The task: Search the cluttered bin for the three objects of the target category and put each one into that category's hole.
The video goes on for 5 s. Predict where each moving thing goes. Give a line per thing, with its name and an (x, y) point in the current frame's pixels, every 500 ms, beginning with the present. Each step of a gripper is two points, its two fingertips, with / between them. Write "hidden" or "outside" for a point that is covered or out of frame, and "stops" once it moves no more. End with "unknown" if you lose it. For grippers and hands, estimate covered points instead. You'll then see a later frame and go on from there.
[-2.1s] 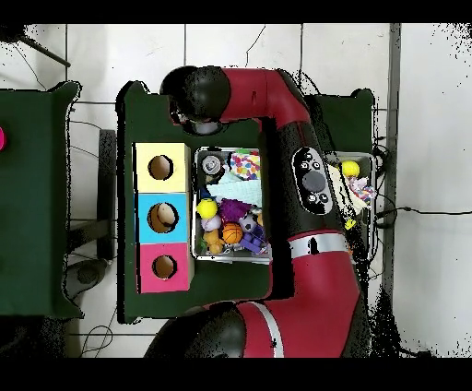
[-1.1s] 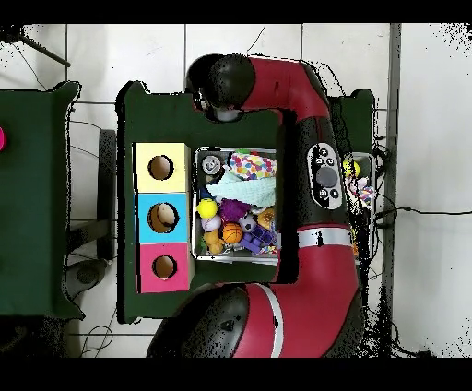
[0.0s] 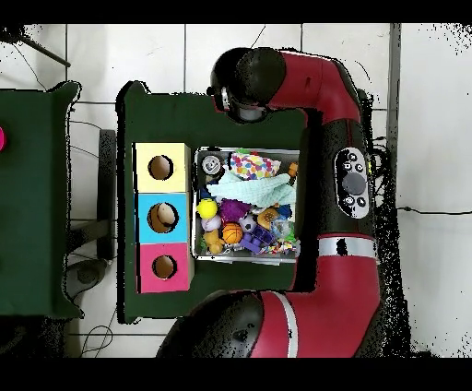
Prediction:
gripper: (228, 107)/(244, 107) (228, 110)/(245, 109) (231, 108)/(249, 107) (230, 106)/(247, 105) (229, 110)/(245, 109) (233, 107)/(249, 107) (239, 107)/(256, 107) (249, 111)/(265, 111) (251, 120)/(267, 120) (253, 126)/(268, 127) (262, 132)/(278, 132)

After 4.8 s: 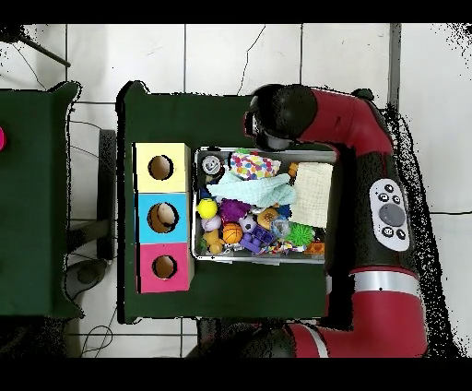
gripper: (257, 129)/(273, 130) (267, 137)/(282, 137) (270, 156)/(285, 157) (273, 174)/(289, 175) (270, 177)/(286, 178) (245, 172)/(261, 173) (231, 173)/(246, 174) (241, 178)/(256, 179) (248, 182)/(262, 184) (247, 183)/(261, 185) (246, 171)/(260, 173)

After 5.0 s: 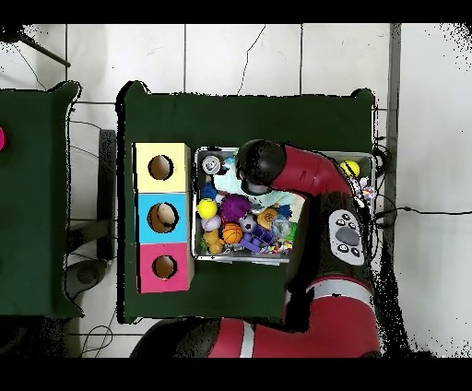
gripper: (246, 171)/(260, 173) (244, 149)/(259, 151) (245, 131)/(260, 133) (248, 131)/(263, 134) (249, 136)/(263, 139) (253, 128)/(268, 131) (256, 125)/(271, 127) (253, 133)/(268, 135) (255, 144)/(269, 147) (263, 144)/(279, 147) (268, 150)/(283, 154)

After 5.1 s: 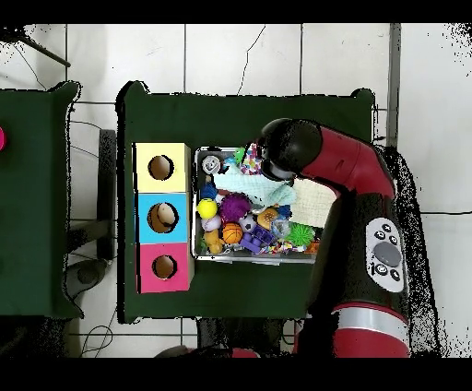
polka-dot cloth: (262, 160) (262, 161) (260, 161) hidden hidden hidden hidden hidden hidden hidden (255, 122)
light blue cloth: (255, 186) (255, 186) (255, 186) (255, 186) (255, 186) (258, 184) (265, 180) (270, 178) (266, 177) (262, 174) (258, 153)
gripper: (268, 153)/(284, 156) (266, 161)/(281, 164) (260, 160)/(275, 163) (253, 159)/(268, 162) (249, 163)/(263, 165) (254, 159)/(268, 162) (261, 158)/(274, 161) (266, 158)/(266, 158) (263, 157)/(263, 157) (256, 155)/(256, 155) (250, 129)/(250, 129)

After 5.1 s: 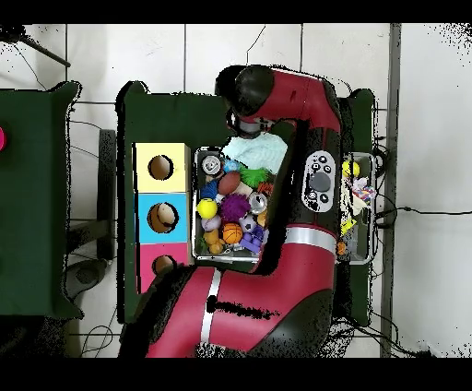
polka-dot cloth: (255, 122) (250, 111) (249, 100) (249, 95) (251, 104) (257, 123) (265, 138) (261, 140) (239, 134) (224, 138) (220, 154)
light blue cloth: (258, 151) (251, 139) (248, 129) (246, 124) (247, 123) (247, 122) stops
gripper: (248, 125)/(248, 125) (244, 110)/(244, 110) (244, 98)/(244, 98) (243, 89)/(243, 89) (247, 88)/(247, 88) (260, 104)/(260, 104) (271, 117)/(271, 117) (266, 117)/(266, 117) (237, 107)/(237, 107) (219, 113)/(219, 113) (218, 136)/(218, 136)

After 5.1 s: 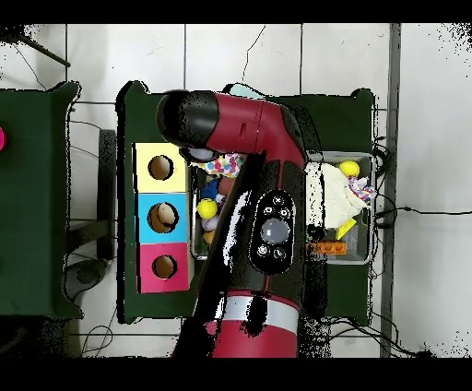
polka-dot cloth: (220, 160) (217, 167) (206, 170) (204, 168) (198, 166) (174, 167) (138, 159) hidden hidden hidden hidden
gripper: (219, 140)/(219, 140) (220, 147)/(220, 147) (212, 150)/(212, 150) (213, 145)/(213, 145) (210, 145)/(210, 145) (192, 150)/(192, 150) (162, 145)/(162, 145) (144, 134)/(144, 134) (144, 133)/(144, 133) (150, 125)/(150, 125) (176, 120)/(176, 120)

